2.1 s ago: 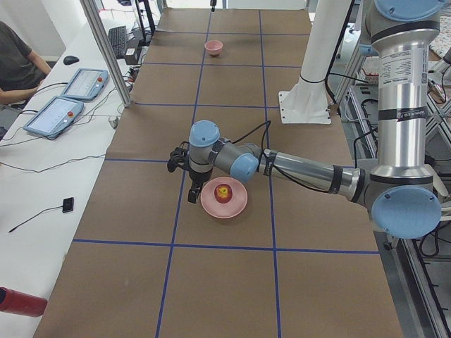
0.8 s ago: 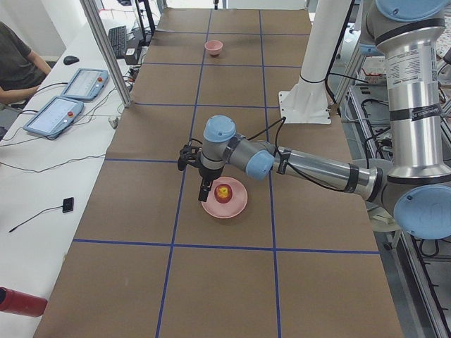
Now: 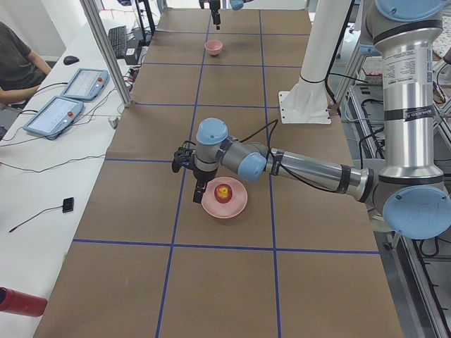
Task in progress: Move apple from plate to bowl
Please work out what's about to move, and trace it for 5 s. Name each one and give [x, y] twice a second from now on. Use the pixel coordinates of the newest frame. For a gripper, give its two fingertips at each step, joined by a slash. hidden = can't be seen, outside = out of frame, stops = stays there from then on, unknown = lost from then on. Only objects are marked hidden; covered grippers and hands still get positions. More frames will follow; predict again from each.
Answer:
small pink bowl: [214, 47] [214, 47] [213, 47] [211, 45] [208, 44] [207, 59] [205, 79] [203, 95] stops
robot's left gripper: [198, 202]/[204, 182] [197, 200]/[204, 181] [197, 200]/[204, 180] [197, 199]/[204, 180] [197, 199]/[204, 180] [198, 201]/[205, 181] [199, 201]/[206, 182] [201, 201]/[207, 181] [203, 203]/[209, 183] [213, 195]/[218, 177] [221, 197]/[225, 180]
robot's right gripper: [219, 31]/[216, 26] [215, 43]/[213, 38] [215, 47]/[214, 42] [215, 46]/[215, 45] [210, 41]/[210, 41] [207, 56]/[207, 55] [210, 83]/[210, 83] [208, 92]/[208, 91] [206, 94]/[208, 90] [206, 57]/[210, 52] [215, 40]/[216, 35]

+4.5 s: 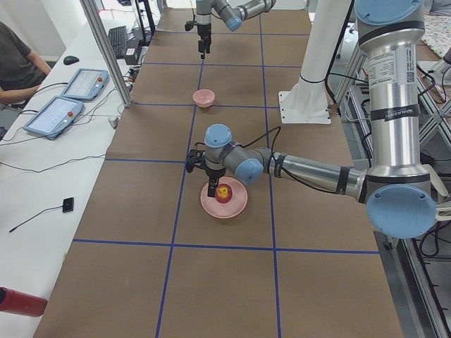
red-yellow apple: [223, 193] [223, 193] [223, 193] [223, 193] [223, 172] [222, 139] [220, 98] [214, 91] [208, 93] [203, 95] [203, 96]
robot's left gripper: [213, 195]/[218, 177] [221, 197]/[225, 180] [223, 203]/[227, 186] [222, 203]/[225, 187] [225, 189]/[228, 174] [219, 141]/[220, 127] [222, 98]/[221, 88] [208, 92]/[208, 83] [203, 98]/[204, 89] stops
robot's right gripper: [206, 56]/[210, 51] [215, 40]/[216, 35] [216, 39]/[217, 33] [216, 39]/[218, 33] [215, 36]/[217, 31] [221, 25]/[221, 20] [229, 16]/[228, 11] stops

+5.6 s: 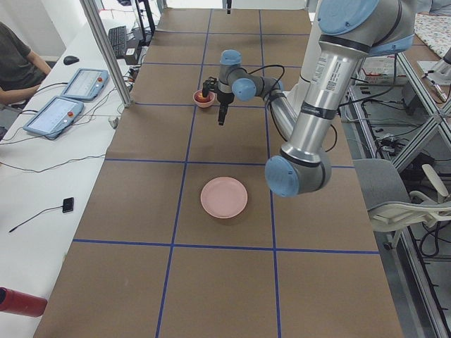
robot's left gripper: [221, 126]/[224, 113] [212, 176]/[221, 161] [207, 205]/[216, 187] [206, 202]/[214, 183] stops

